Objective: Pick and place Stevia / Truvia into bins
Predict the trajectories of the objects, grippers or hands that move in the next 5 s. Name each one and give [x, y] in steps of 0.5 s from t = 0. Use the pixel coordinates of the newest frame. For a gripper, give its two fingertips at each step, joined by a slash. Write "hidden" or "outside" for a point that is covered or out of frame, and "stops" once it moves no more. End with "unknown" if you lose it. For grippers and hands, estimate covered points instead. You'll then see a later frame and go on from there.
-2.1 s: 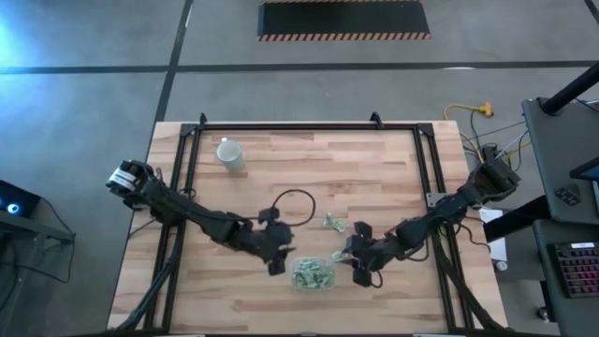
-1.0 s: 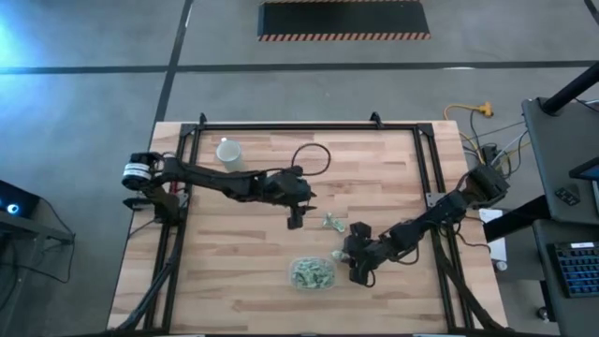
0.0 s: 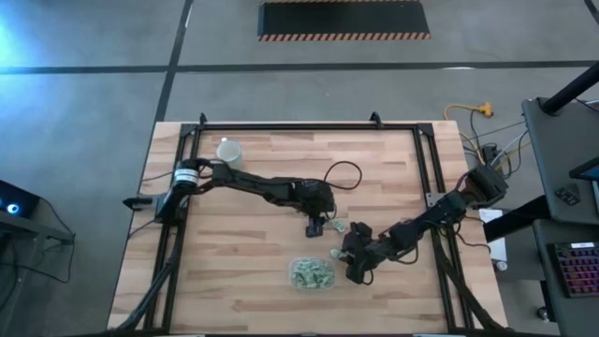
small green sweetener packet: [328, 220] [328, 220] [325, 221] [313, 239] [306, 271] stops
small green sweetener packet: [336, 254] [336, 254] [336, 254] [336, 253] [336, 252] [336, 251] [336, 251] [335, 253] [331, 261] [326, 269] [323, 274]
robot's left gripper: [326, 211]/[327, 219] [325, 213]/[325, 221] [320, 217]/[320, 217] [314, 236]/[314, 236] [309, 268]/[309, 268] [308, 269]/[308, 270] [303, 261]/[301, 273] [286, 244]/[286, 257] [271, 235]/[274, 246] stops
robot's right gripper: [340, 258]/[342, 252] [340, 258]/[342, 251] [340, 258]/[342, 252] [341, 257]/[342, 251] [341, 255]/[342, 250] [340, 254]/[342, 250] [340, 255]/[342, 249] [338, 253]/[338, 253] [325, 264]/[325, 264] [322, 278]/[322, 275] [320, 280]/[319, 271]

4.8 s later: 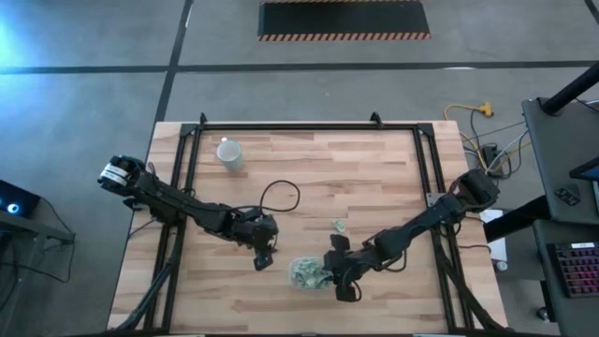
small green sweetener packet: [339, 226] [339, 226] [339, 226] [338, 225] [336, 230] [332, 254] [323, 275] [311, 284] stops
robot's left gripper: [273, 239]/[276, 249] [278, 240]/[281, 251] [294, 234]/[296, 246] [291, 239]/[293, 250] [290, 239]/[292, 250] [289, 239]/[291, 250] [289, 239]/[291, 250] [289, 240]/[290, 251] [298, 240]/[300, 251] [287, 226]/[284, 241] [243, 205]/[240, 220]
robot's right gripper: [324, 278]/[324, 270] [327, 260]/[328, 251] [341, 235]/[344, 228] [340, 229]/[344, 221] [342, 231]/[343, 227] [338, 248]/[338, 248] [325, 276]/[325, 276] [317, 283]/[316, 279] [319, 268]/[319, 258] [346, 241]/[346, 232] [380, 216]/[379, 210]

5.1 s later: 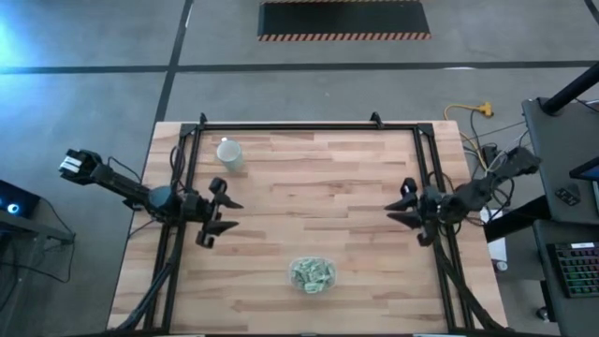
robot's left gripper: [242, 207]/[239, 221] [235, 201]/[232, 215] [236, 202]/[233, 216] [244, 210]/[240, 223] [241, 193]/[240, 206] [235, 204]/[232, 218] [235, 207]/[232, 220] [238, 208]/[235, 221] [239, 209]/[236, 222] stops
robot's right gripper: [385, 215]/[383, 209] [388, 202]/[387, 199] [380, 197]/[380, 195] stops

